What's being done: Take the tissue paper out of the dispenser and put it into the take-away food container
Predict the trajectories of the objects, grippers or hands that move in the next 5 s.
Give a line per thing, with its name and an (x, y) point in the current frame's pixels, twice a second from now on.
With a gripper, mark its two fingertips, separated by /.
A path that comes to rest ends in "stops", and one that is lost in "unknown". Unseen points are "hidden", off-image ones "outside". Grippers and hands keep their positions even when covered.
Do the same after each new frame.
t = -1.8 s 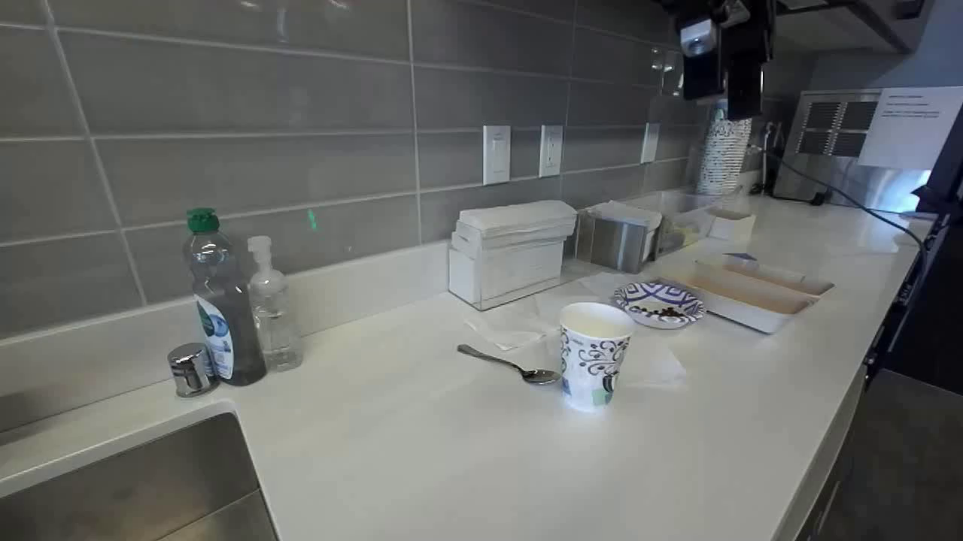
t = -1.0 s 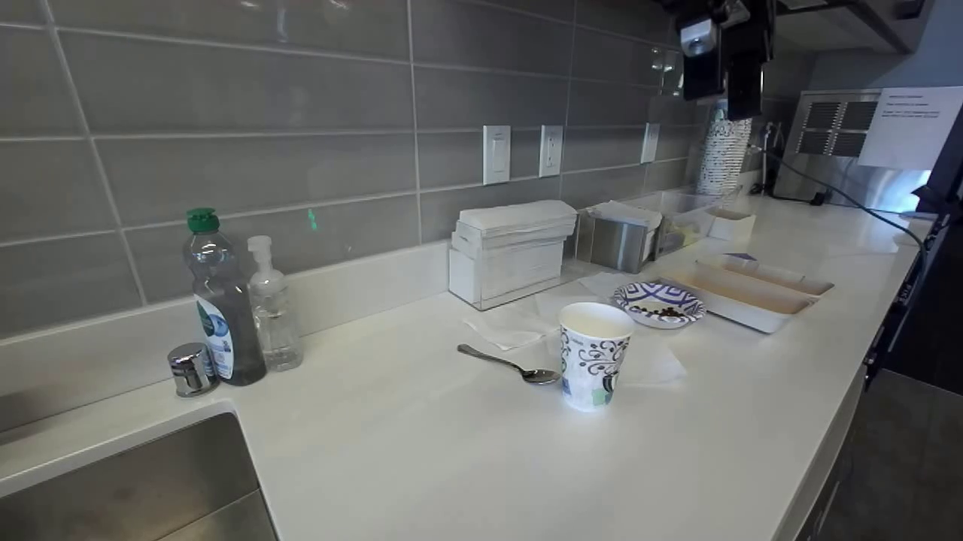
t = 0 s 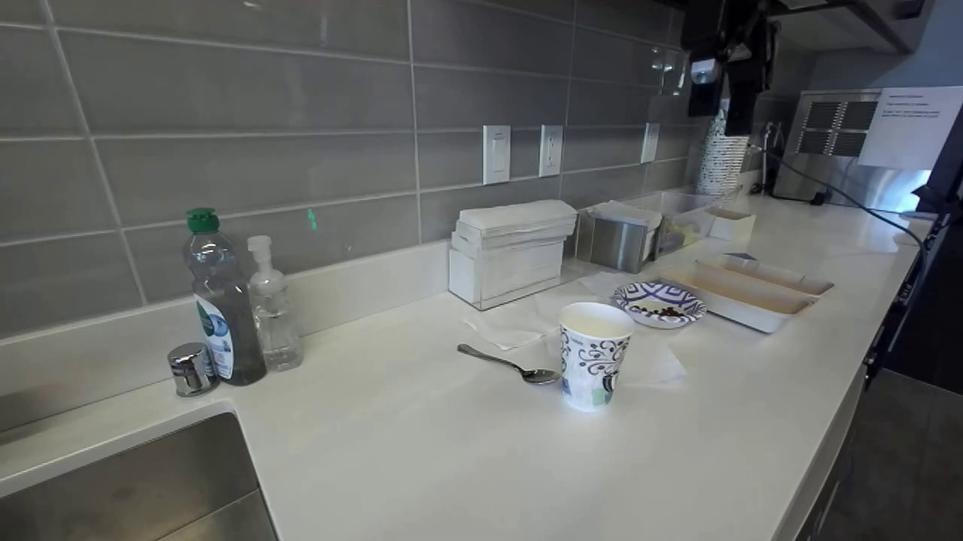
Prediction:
gripper: (737, 136)/(706, 121) (780, 152)/(757, 139) (765, 161)/(734, 161) (757, 173)/(722, 177) (750, 176)/(714, 177) (709, 187)/(673, 182) (671, 185)/(636, 181) (665, 189)/(631, 184) (659, 206)/(626, 201) (640, 212)/(615, 209) (637, 216)/(614, 213)

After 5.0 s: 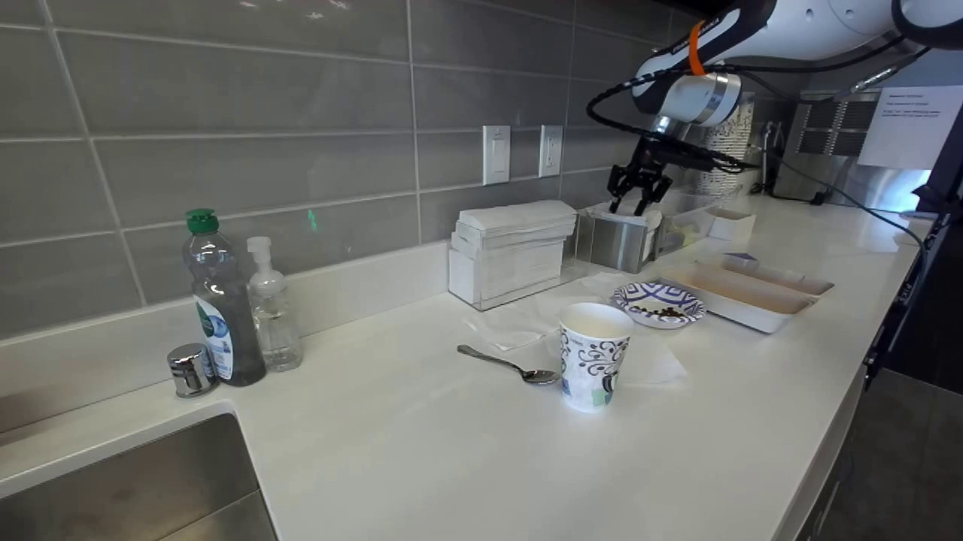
white tissue paper: (629, 216) (629, 216) (629, 216) (629, 215) (629, 214) (632, 211) (639, 205) (646, 199) (699, 204) (726, 206) (747, 222)
gripper: (637, 216)/(614, 213) (635, 216)/(617, 214) (632, 217)/(620, 215) (631, 216)/(621, 215) (627, 215)/(623, 215) (627, 212)/(625, 212) (629, 204)/(629, 204) (651, 190)/(651, 190) (707, 192)/(707, 192) (746, 185)/(746, 185) (760, 196)/(760, 196)

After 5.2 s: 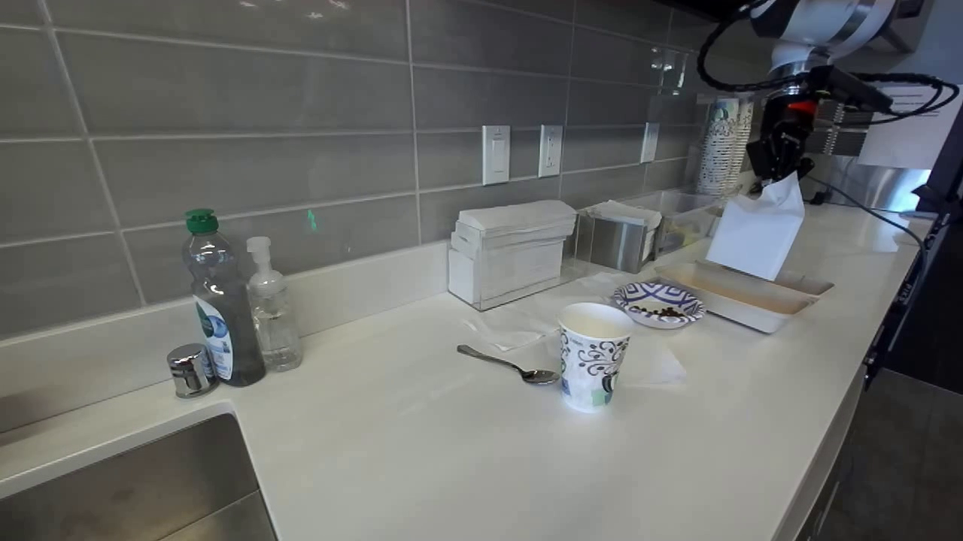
white tissue paper: (757, 230) (758, 236) (746, 260) (738, 277) (731, 284) (726, 286) stops
gripper: (773, 206)/(773, 205) (781, 207)/(780, 207) (767, 237)/(766, 236) (752, 270)/(751, 270) (740, 278)/(740, 278) (731, 285)/(730, 285) (747, 277)/(730, 274) (772, 244)/(741, 242) (761, 247)/(732, 246) (747, 266)/(723, 266) (733, 287)/(713, 291)

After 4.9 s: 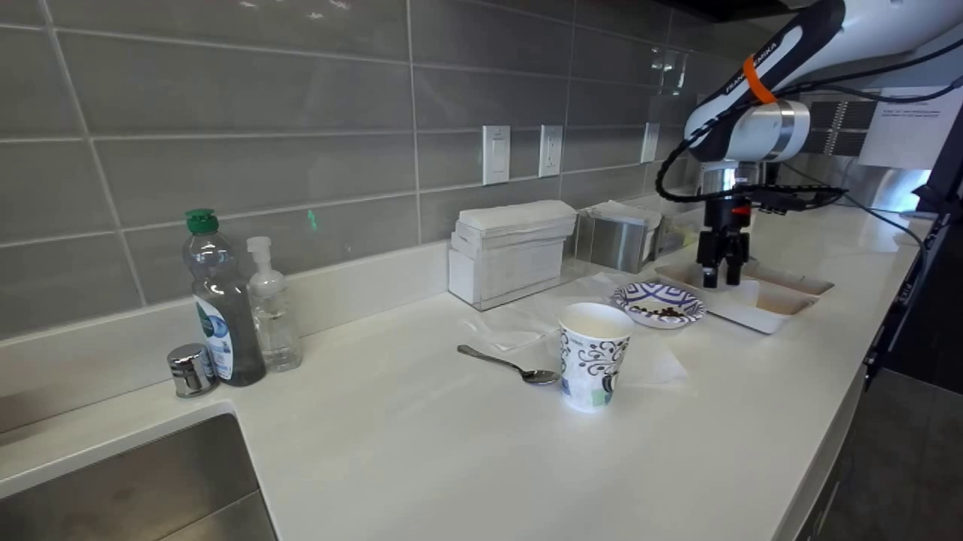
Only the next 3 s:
gripper: (733, 285)/(713, 288) (730, 292)/(712, 296) (721, 294)/(704, 301) (705, 290)/(687, 298) (696, 287)/(675, 294) (693, 283)/(671, 289) (716, 248)/(697, 252)

